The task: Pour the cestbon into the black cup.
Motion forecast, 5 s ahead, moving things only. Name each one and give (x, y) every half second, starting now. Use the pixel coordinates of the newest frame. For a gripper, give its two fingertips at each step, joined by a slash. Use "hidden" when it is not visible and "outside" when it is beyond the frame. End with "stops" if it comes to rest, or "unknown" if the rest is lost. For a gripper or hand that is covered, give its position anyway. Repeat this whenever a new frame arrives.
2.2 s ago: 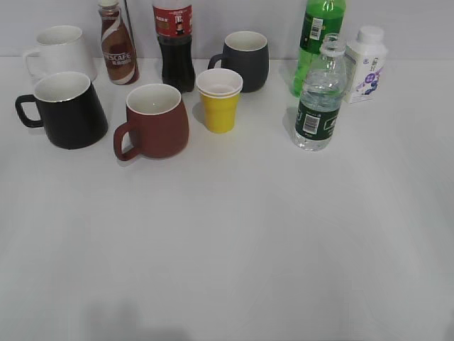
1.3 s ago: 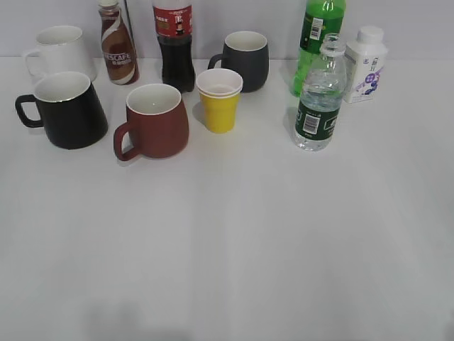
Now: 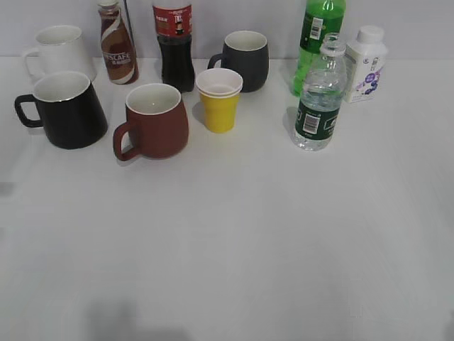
black mug: (65, 110) (65, 110) (65, 110) (65, 110) (65, 110) (67, 109) (58, 91) (44, 67) (33, 48) stops
robot's left gripper: outside outside/(5, 116) outside/(22, 111) (1, 113)/(25, 113) (6, 114)/(30, 114) (18, 107)/(39, 108) (38, 98)/(40, 98) (10, 53)/(13, 53) outside outside outside
robot's right gripper: outside outside outside outside outside outside outside outside (404, 58)/(434, 51) (413, 83)/(448, 83) (319, 119)/(365, 112)

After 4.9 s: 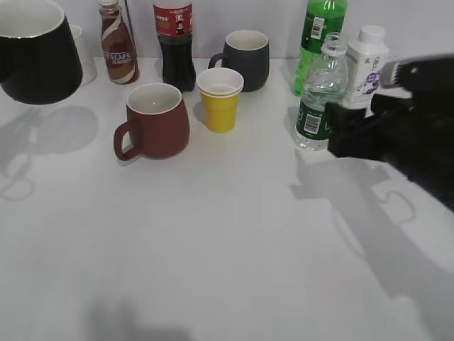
black mug: (35, 51) (36, 52) (49, 61) (134, 104) (191, 141) (193, 140) (195, 149) (192, 163) (192, 164) (190, 161) (140, 94)
clear Cestbon water bottle: (321, 95) (322, 95) (318, 92) (303, 39) (297, 34) (287, 49) (285, 57) (282, 52) (278, 43) (287, 32) (291, 30)
robot's left gripper: outside outside (9, 30)/(12, 31) (102, 60)/(104, 61) (165, 99)/(167, 100) (163, 97)/(165, 99) (168, 103)/(170, 104) (168, 114)/(170, 115) (168, 115)/(170, 117) (168, 114)/(169, 116) (139, 67)/(141, 68)
robot's right gripper: (332, 109)/(373, 103) (306, 109)/(350, 108) (297, 100)/(324, 100) (275, 39)/(301, 10) (275, 54)/(288, 14) (267, 63)/(269, 21) (271, 62)/(266, 22) (275, 56)/(268, 17) (272, 46)/(266, 6) (269, 42)/outside (246, 38)/(272, 12)

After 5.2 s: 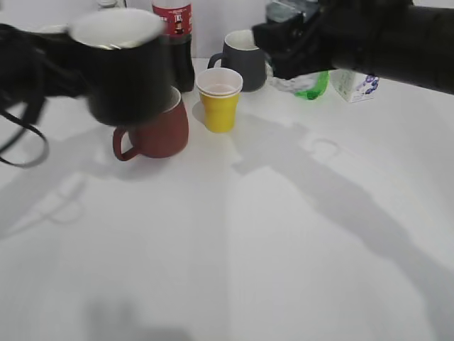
black mug: (121, 67) (53, 67) (72, 101) (77, 115) stops
clear Cestbon water bottle: (292, 30) (327, 43) (329, 51) (329, 51) (335, 54) (335, 72) (325, 97) (324, 105) stops
robot's left gripper: (79, 39)/(81, 40) (12, 55)/(14, 55) (45, 98)/(47, 98) (43, 98)/(53, 99) (33, 114)/(47, 115) outside/(13, 112) outside/(6, 108) outside/(7, 102) outside outside outside
robot's right gripper: (264, 34)/(293, 19) (299, 56)/(328, 46) (300, 56)/(328, 47) (300, 56)/(329, 47) (301, 54)/(330, 47) (311, 84)/(337, 80) (296, 117)/(324, 109) (298, 90)/(335, 78) outside outside outside

